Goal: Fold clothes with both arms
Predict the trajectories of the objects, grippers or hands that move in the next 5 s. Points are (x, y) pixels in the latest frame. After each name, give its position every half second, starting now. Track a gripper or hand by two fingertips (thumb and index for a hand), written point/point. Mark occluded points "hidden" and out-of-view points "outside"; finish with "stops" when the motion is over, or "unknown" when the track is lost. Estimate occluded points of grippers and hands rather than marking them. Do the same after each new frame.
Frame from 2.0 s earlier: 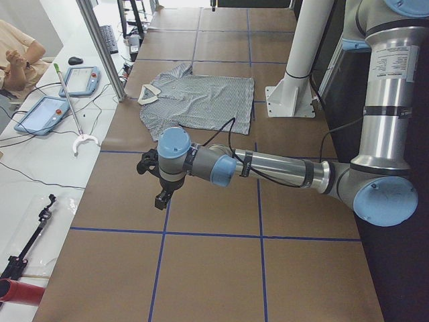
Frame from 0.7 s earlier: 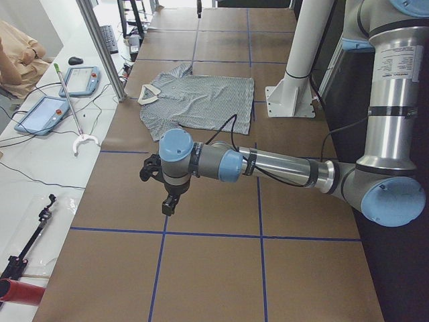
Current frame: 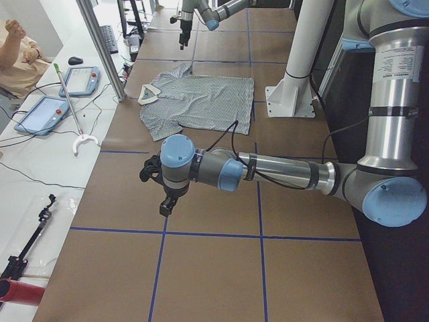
hand on the left: (14, 21)/(9, 21) (37, 46)/(38, 47) (45, 58)/(49, 60) (40, 61)/(45, 65) (38, 64)/(42, 68) outside outside outside (43, 55)/(40, 52) (43, 60)/(44, 58) (44, 65)/(48, 64)
hand on the right: (27, 52)/(23, 60) (39, 57)/(40, 63) (43, 59)/(46, 64) (42, 60)/(43, 66) (41, 60)/(42, 66) (42, 60)/(45, 65) (44, 60)/(47, 65) (44, 60)/(49, 64) outside outside (42, 62)/(48, 66)
robot's left gripper: (169, 211)/(182, 191) (168, 209)/(182, 188) (168, 209)/(182, 188) (168, 209)/(182, 189) (169, 208)/(182, 187) (169, 208)/(183, 187) (170, 208)/(183, 188) (170, 208)/(184, 188) (170, 207)/(184, 186) (171, 194)/(184, 174) (173, 157)/(182, 138)
robot's right gripper: (184, 54)/(188, 51) (181, 66)/(185, 63) (182, 68)/(186, 65) (184, 68)/(187, 65) (185, 68)/(187, 66) (185, 67)/(185, 67) (181, 69)/(181, 69) (176, 78)/(176, 78) (171, 84)/(171, 84) (170, 85)/(171, 83) (166, 80)/(173, 74)

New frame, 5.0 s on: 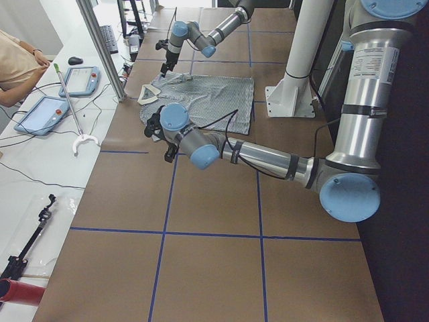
robot's left gripper: (173, 157)/(182, 138) (173, 136)/(176, 121) (162, 139)/(163, 127) (160, 142)/(162, 133) (159, 142)/(160, 135) (158, 142)/(159, 136) (158, 143)/(159, 137) (157, 138)/(157, 137) (157, 122)/(157, 122) (162, 112)/(162, 112) (162, 111)/(162, 111)
robot's right gripper: (166, 80)/(173, 74) (175, 64)/(181, 60) (182, 57)/(188, 53) stops

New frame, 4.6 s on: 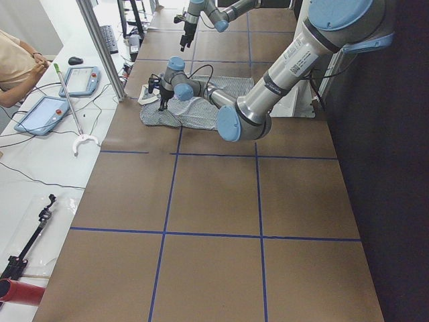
robot's left gripper: (162, 111)/(162, 111) (162, 111)/(162, 110) (169, 108)/(170, 100) (184, 110)/(185, 100) (191, 112)/(192, 101) (189, 115)/(191, 104) (189, 116)/(190, 105) (189, 116)/(190, 105) (189, 116)/(190, 105) (195, 117)/(195, 106) (224, 121)/(223, 110)
robot's right gripper: (184, 55)/(190, 51) (184, 55)/(190, 51) (185, 55)/(191, 51) (211, 64)/(217, 60) (242, 77)/(248, 72) (256, 82)/(262, 77) (255, 84)/(261, 79) (251, 83)/(256, 79) (252, 83)/(254, 81) (253, 81)/(253, 81) (253, 80)/(253, 80)

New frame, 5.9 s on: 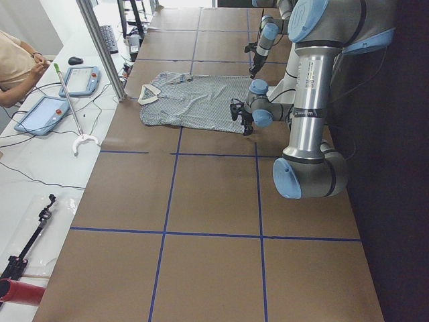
striped polo shirt: (198, 103) (199, 102) (199, 102) (200, 102) (207, 101) (205, 101) (202, 101) (194, 101) (186, 101) (183, 101) (182, 101)
robot's left gripper: (245, 135)/(243, 125) (247, 136)/(245, 128) (246, 134)/(246, 133) (250, 129)/(250, 129) (262, 124)/(262, 123) (264, 124)/(264, 124) (248, 114)/(247, 114) (224, 108)/(224, 108) (194, 115)/(194, 115) (176, 115)/(176, 115) (168, 116)/(168, 116)
robot's right gripper: (254, 80)/(254, 80) (254, 80)/(254, 80) (254, 80)/(254, 79) (254, 78)/(254, 78) (255, 72)/(255, 72) (255, 68)/(255, 68) (247, 65)/(247, 65) (232, 63)/(232, 62) (204, 67)/(205, 67) (187, 68)/(187, 68) (179, 69)/(180, 69)

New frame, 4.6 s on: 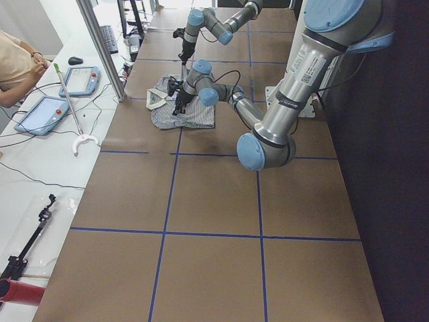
robot's left gripper: (175, 115)/(175, 115) (167, 117)/(167, 117) (161, 123)/(161, 123) (160, 125)/(160, 124) (160, 123)/(160, 123) (159, 123)/(159, 120) (160, 124)/(160, 111) (171, 120)/(171, 106) (174, 117)/(175, 102) stops
robot's right gripper: (186, 68)/(186, 68) (178, 70)/(178, 70) (173, 73)/(173, 73) (172, 74)/(174, 74) (172, 75)/(174, 75) (172, 75)/(173, 75) (171, 74)/(177, 70) (188, 69)/(195, 66) (204, 73)/(211, 70) (207, 76)/(213, 73) (207, 78)/(212, 75)

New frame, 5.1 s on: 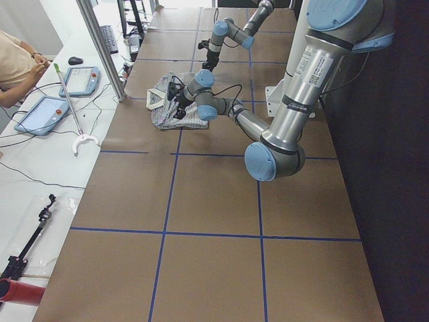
striped polo shirt: (180, 101) (180, 101) (180, 101) (180, 101) (200, 95) (223, 87) (234, 84) stops
robot's left gripper: (175, 117)/(176, 102) (175, 118)/(176, 103) (175, 117)/(176, 103) (175, 117)/(176, 102) (176, 116)/(177, 101) (186, 112)/(186, 97) (195, 107)/(194, 91) (220, 106)/(218, 91) (239, 110)/(237, 101) (242, 116)/(239, 108) (241, 115)/(239, 109)
robot's right gripper: (207, 78)/(212, 76) (207, 79)/(211, 76) (208, 79)/(211, 77) (210, 77)/(210, 77) (228, 72)/(228, 72) (263, 67)/(263, 67) (277, 65)/(277, 65) (269, 66)/(273, 61) (242, 59)/(250, 54) (237, 59)/(246, 54) (237, 59)/(245, 54)

